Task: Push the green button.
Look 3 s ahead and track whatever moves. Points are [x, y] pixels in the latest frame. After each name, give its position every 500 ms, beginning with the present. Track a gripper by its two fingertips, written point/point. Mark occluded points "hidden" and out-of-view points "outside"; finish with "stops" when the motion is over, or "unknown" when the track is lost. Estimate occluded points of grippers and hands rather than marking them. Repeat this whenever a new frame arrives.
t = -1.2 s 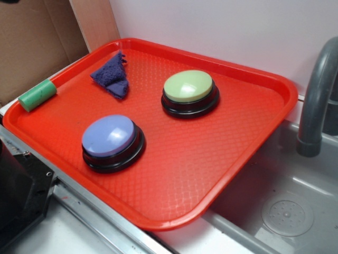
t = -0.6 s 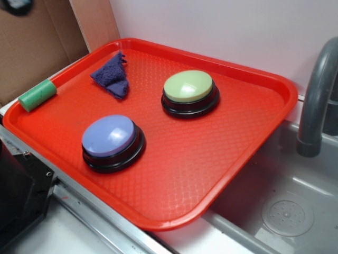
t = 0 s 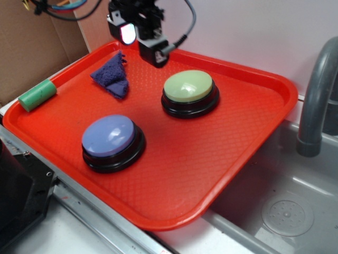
robot's right gripper: [136, 47]/[163, 64] [167, 75]/[197, 92] [167, 75]/[196, 92] [143, 37]/[171, 52] [136, 31]/[164, 47] [134, 23]/[159, 37] [125, 14]/[151, 29]

